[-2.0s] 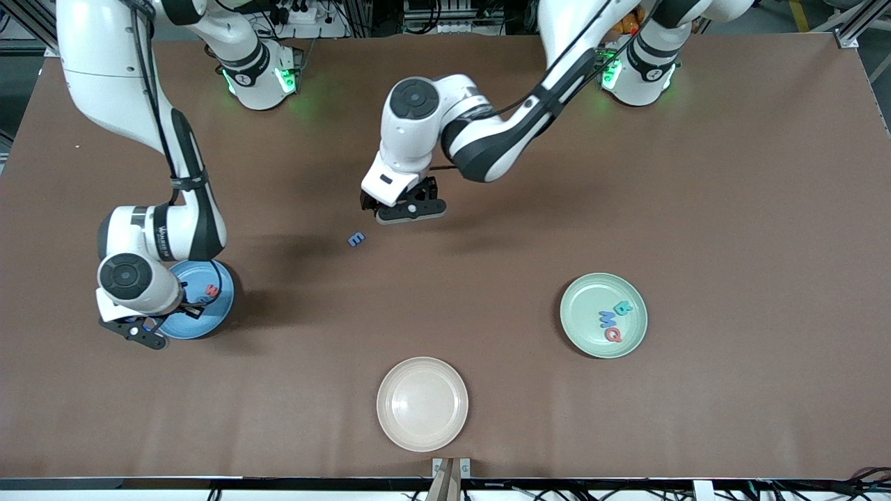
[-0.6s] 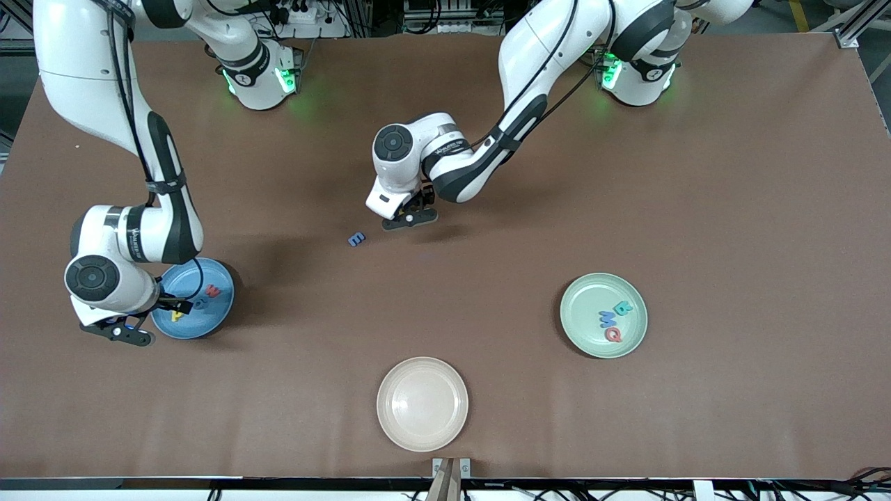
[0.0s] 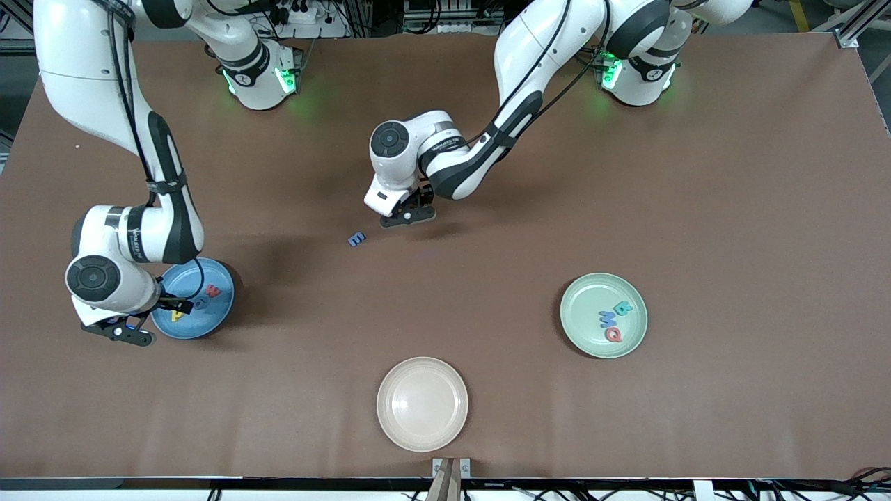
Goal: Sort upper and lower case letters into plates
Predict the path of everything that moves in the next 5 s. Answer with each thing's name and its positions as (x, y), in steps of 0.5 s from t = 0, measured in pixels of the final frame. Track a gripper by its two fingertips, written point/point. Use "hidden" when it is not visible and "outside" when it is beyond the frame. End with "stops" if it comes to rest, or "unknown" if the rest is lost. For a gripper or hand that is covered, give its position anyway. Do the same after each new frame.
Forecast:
robot's left gripper: (393, 212)/(417, 207) (395, 213)/(416, 208) (397, 214)/(416, 210) (401, 215)/(412, 213) (411, 226)/(425, 223) (538, 278)/(554, 277) (599, 290)/(613, 288) (616, 309)/(652, 301) (656, 308)/(704, 298) (722, 271)/(780, 261) (753, 234)/(815, 221)
robot's right gripper: (142, 295)/(182, 307) (146, 295)/(186, 307) (149, 296)/(189, 306) (150, 295)/(189, 306) (189, 291)/(226, 301) (268, 274)/(301, 292) (301, 251)/(330, 272) (326, 228)/(349, 252) (338, 224)/(359, 248) (342, 227)/(363, 250) (346, 228)/(366, 249)

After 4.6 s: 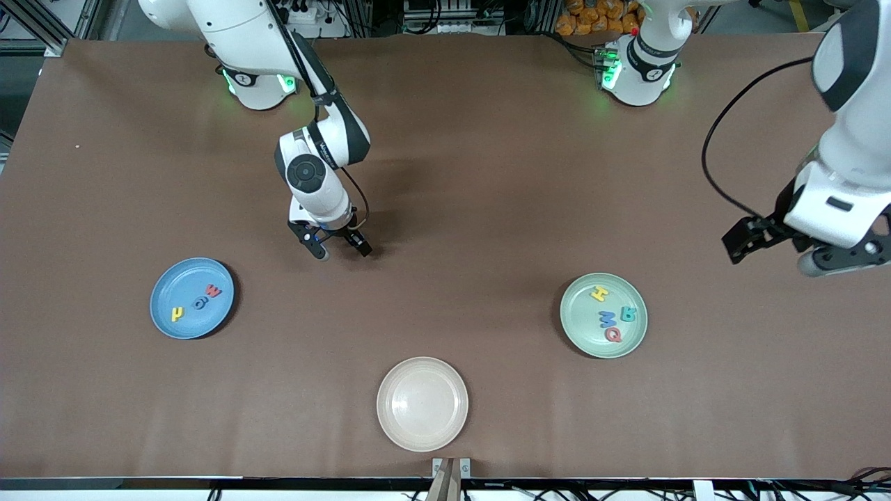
blue lowercase letter m: hidden hidden (355, 245) hidden hidden hidden (172, 287) (183, 291) stops
robot's left gripper: (735, 260)/(794, 248) (754, 230)/(816, 217) (774, 211)/(838, 200) (772, 202)/(835, 191) (761, 184)/(819, 177) (755, 177)/(815, 173) (758, 175)/(819, 170) (754, 174)/(816, 170) stops
robot's right gripper: (343, 227)/(364, 250) (351, 232)/(367, 247) (356, 238)/(363, 244) (317, 266)/(324, 273) (224, 292)/(233, 298) (161, 283)/(171, 287) (160, 282)/(171, 287) (148, 277)/(180, 290) (165, 257)/(201, 265) (187, 234)/(226, 237) (151, 231)/(194, 231)

